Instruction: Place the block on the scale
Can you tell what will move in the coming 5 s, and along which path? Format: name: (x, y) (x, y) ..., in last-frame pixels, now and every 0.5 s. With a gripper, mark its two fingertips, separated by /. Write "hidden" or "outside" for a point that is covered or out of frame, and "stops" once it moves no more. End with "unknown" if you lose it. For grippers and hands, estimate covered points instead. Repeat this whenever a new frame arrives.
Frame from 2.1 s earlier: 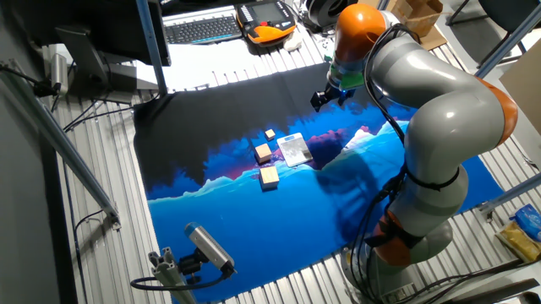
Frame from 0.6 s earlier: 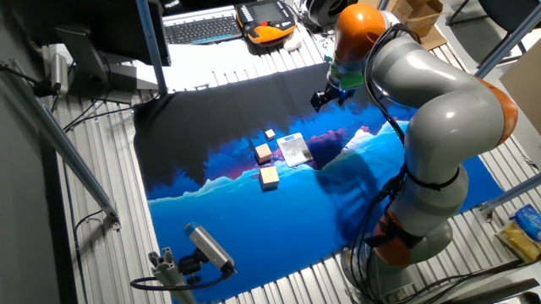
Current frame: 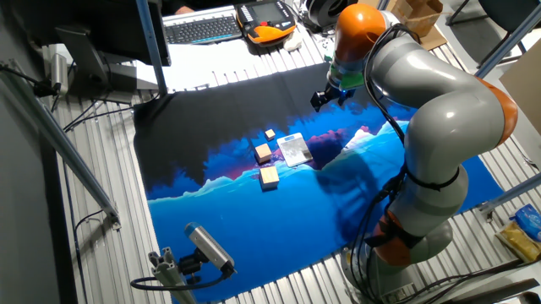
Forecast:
gripper: (316, 109)/(338, 104) (316, 109)/(338, 104) (318, 108)/(335, 107) (323, 109)/(329, 109) (326, 109)/(326, 109) (326, 108)/(326, 108) (326, 109)/(326, 109) (318, 106)/(318, 106) (305, 118)/(305, 118) (292, 125)/(292, 125) (280, 128)/(280, 128)

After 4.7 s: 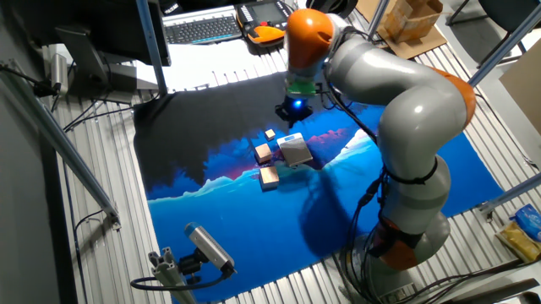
gripper: (290, 126)/(290, 126) (280, 128)/(280, 128) (280, 128)/(280, 128) (277, 140)/(277, 140) (274, 148)/(274, 148) (274, 151)/(274, 151) (273, 153)/(273, 153) (273, 153)/(273, 153) (273, 153)/(273, 153) (269, 155)/(272, 155) (262, 161)/(274, 159)

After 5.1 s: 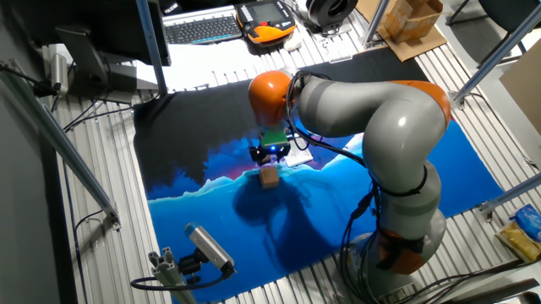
large wooden block: (269, 177) (269, 177) (269, 177) (269, 177) (276, 168) (281, 157) (287, 149) (296, 146) stops
gripper: (262, 163)/(278, 160) (260, 168)/(277, 166) (260, 172)/(278, 169) (261, 173)/(275, 171) (266, 166)/(280, 163) (273, 152)/(287, 149) (278, 146)/(292, 142) (286, 144)/(300, 141) stops

